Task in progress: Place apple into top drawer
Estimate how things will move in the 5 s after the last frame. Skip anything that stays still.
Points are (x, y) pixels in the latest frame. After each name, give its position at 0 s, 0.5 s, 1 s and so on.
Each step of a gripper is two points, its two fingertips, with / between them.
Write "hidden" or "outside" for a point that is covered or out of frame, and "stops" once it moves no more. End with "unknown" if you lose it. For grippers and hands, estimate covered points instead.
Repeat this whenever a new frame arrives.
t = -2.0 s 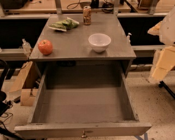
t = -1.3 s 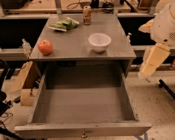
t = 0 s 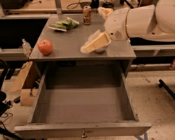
red apple: (45, 47) (45, 47) (45, 47) (45, 47) (45, 47) (45, 47) (45, 47) (43, 48) (41, 49) (39, 50) (38, 50)
robot gripper: (83, 50)/(99, 9) (80, 49)/(96, 10) (70, 45)/(87, 12) (60, 44)/(76, 17) (49, 48)/(65, 25) (42, 50)/(58, 28) (37, 51)/(50, 33) (33, 50)/(42, 38) (31, 50)/(39, 40) (30, 55)/(41, 38) (29, 58)/(43, 38)

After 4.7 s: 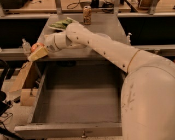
red apple: (38, 50) (38, 50) (38, 50) (39, 49) (43, 47) (52, 55) (62, 68) (69, 79) (72, 87) (74, 91) (74, 94)
robot gripper: (29, 59)/(45, 36) (29, 57)/(42, 39) (30, 56)/(40, 42) (33, 55)/(41, 43) (37, 54)/(44, 39) (45, 63)/(53, 48) (55, 75)/(61, 60) (63, 86)/(68, 72) (66, 94)/(71, 80) (68, 98)/(73, 85) (69, 100)/(74, 87)

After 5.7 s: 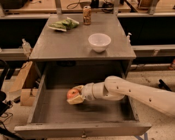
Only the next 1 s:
robot gripper: (68, 101)/(73, 88) (67, 102)/(74, 87) (66, 105)/(76, 85)

